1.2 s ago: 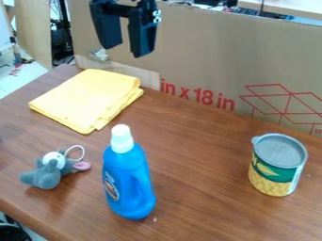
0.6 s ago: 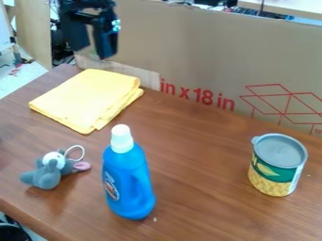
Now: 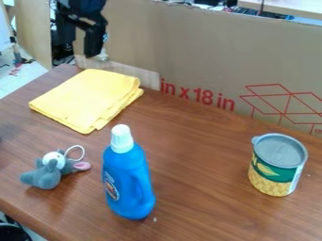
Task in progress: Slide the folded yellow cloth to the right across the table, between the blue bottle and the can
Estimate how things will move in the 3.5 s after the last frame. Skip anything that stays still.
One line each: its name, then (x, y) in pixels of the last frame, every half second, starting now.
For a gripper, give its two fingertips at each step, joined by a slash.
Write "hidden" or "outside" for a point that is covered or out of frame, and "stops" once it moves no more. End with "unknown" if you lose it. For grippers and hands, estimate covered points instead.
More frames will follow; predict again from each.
folded yellow cloth: (88, 100) (88, 100) (88, 100) (104, 104) (147, 123) (183, 139) (199, 144) (203, 143)
black robot gripper: (66, 43)/(92, 56) (70, 80)/(91, 92) (75, 95)/(94, 108) (98, 105)/(116, 115) (138, 123)/(158, 132) (173, 138)/(196, 147) (191, 143)/(215, 150) (189, 101)/(216, 112)

